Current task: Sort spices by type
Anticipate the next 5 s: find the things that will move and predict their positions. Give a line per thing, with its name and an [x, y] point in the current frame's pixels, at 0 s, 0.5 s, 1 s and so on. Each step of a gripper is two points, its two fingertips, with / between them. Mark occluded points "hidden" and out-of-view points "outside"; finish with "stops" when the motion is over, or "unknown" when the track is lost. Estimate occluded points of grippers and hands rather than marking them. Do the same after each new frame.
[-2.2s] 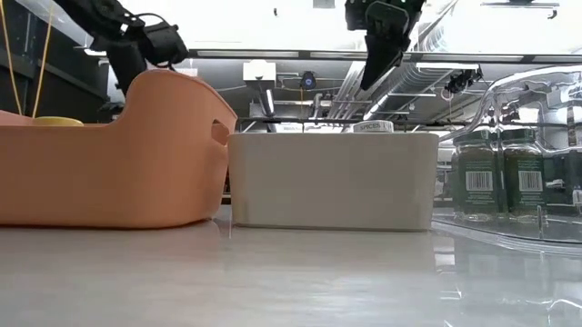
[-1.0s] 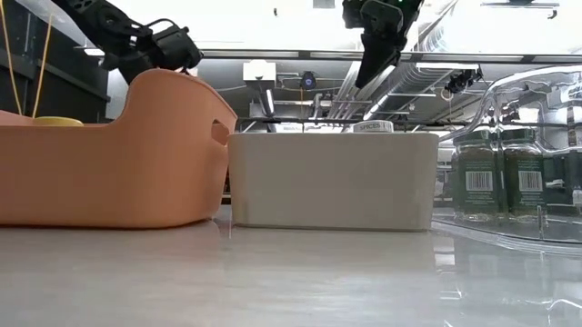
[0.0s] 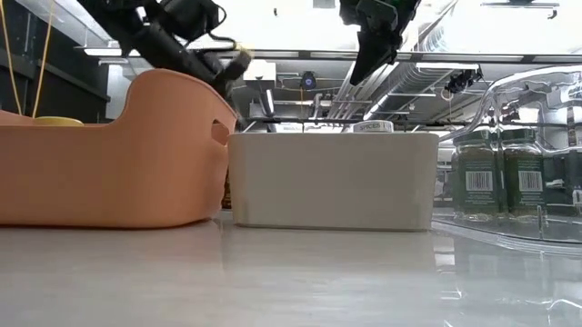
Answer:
yellow-lidded spice jar: [221, 180] [223, 180] [224, 180] [224, 180] [223, 180] [223, 180] [224, 173] [225, 167] [215, 139] [155, 63] [82, 128]
robot's left gripper: [242, 120]/[242, 120] [250, 93]/[256, 86] [246, 122]/[249, 113] [246, 136]/[240, 137] [248, 130]/[243, 128] [250, 138]/[240, 137] [243, 151]/[236, 152] [246, 150]/[242, 151] [240, 115]/[239, 115] [159, 26]/[150, 12] [107, 96]/[89, 91]
robot's right gripper: [351, 85]/[351, 85] [357, 75]/[357, 75] [364, 77]/[364, 77] [367, 79]/[367, 79] [366, 79]/[366, 79] [365, 79]/[365, 79] [363, 78]/[363, 78] [363, 77]/[363, 78] [362, 77]/[362, 77] [358, 76]/[358, 76] [359, 81]/[359, 81]

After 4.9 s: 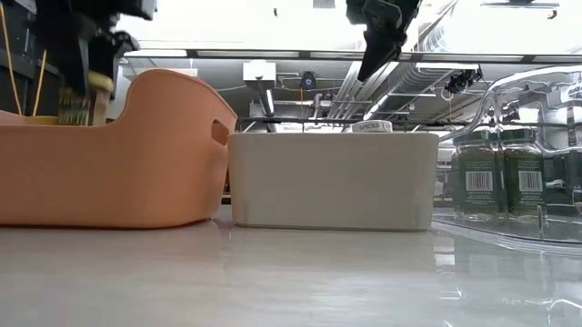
yellow-lidded spice jar: [84, 121] [77, 159] [74, 164] stops
yellow-lidded spice jar: [51, 165] [28, 164] stops
robot's left gripper: [106, 84]/[88, 77] [96, 119]/[76, 117] [94, 115]/[62, 108] [175, 67]/[181, 70] [155, 110]/[155, 110] [140, 133]/[140, 133] [143, 145]/[143, 145] [158, 146]/[158, 146] [254, 141]/[254, 141] [286, 94]/[286, 94] [275, 90]/[286, 77]
robot's right gripper: [359, 81]/[359, 81] [359, 81]/[359, 81] [359, 81]/[359, 81] [359, 81]/[359, 81] [353, 78]/[353, 78] [352, 77]/[352, 77] [352, 77]/[352, 77] [352, 77]/[352, 77] [347, 74]/[347, 74] [347, 74]/[347, 74] [366, 78]/[366, 78]

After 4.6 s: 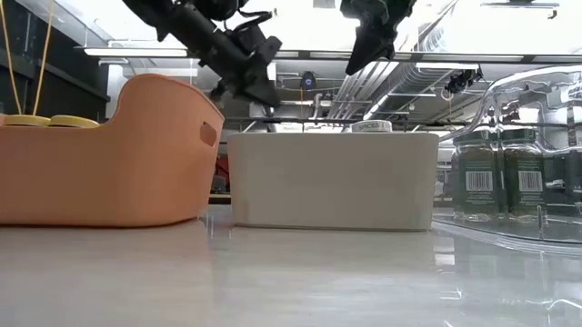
yellow-lidded spice jar: [73, 164] [73, 164] [73, 164] [73, 164] [73, 164] [73, 164] [71, 164] [69, 164] [50, 162] stops
yellow-lidded spice jar: hidden hidden hidden hidden hidden [176, 44] hidden hidden hidden [100, 163] [100, 163]
yellow-lidded spice jar: [26, 164] [26, 164] [26, 164] [26, 164] [26, 164] [26, 164] [25, 164] [23, 164] [11, 163] stops
robot's left gripper: [278, 95]/[280, 94] [271, 91]/[283, 77] [274, 129]/[290, 119] [269, 158]/[285, 154] [271, 155]/[280, 153] [215, 44]/[212, 31] [141, 74]/[126, 63] [133, 125]/[120, 124] [127, 135]/[107, 133] [165, 91]/[150, 79] [158, 117]/[185, 114]
robot's right gripper: [347, 74]/[347, 74] [372, 73]/[372, 73] [384, 50]/[384, 50] [384, 50]/[384, 50] [384, 50]/[384, 50] [380, 48]/[380, 48] stops

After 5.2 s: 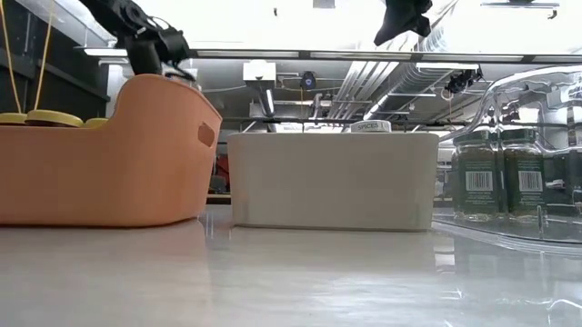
white-lidded spice jar: hidden hidden hidden [238, 149] [284, 105] [295, 138] [305, 164] stops
robot's left gripper: [156, 126]/[184, 123] [153, 159]/[181, 158] [158, 172]/[179, 172] [235, 142]/[245, 137] [286, 78]/[283, 67] [294, 127]/[288, 121] [308, 153]/[302, 147] [286, 126]/[278, 116] [229, 37]/[231, 26] [169, 23]/[169, 23] [156, 46]/[156, 46]
robot's right gripper: [374, 45]/[374, 45] [375, 45]/[375, 45] [375, 45]/[375, 45] [377, 47]/[377, 47] [378, 48]/[378, 48] [378, 48]/[378, 48] [378, 49]/[378, 49] [381, 50]/[381, 50] [381, 50]/[381, 50] [380, 46]/[380, 46] [424, 34]/[424, 34]

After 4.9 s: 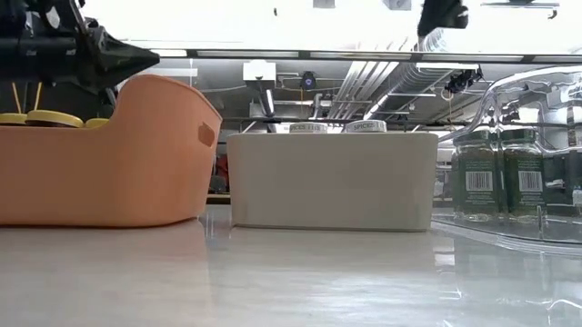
robot's right gripper: [413, 38]/[413, 38] [476, 23]/[476, 23] [445, 68]/[445, 68] [452, 102]/[452, 102] [456, 119]/[456, 119] stops

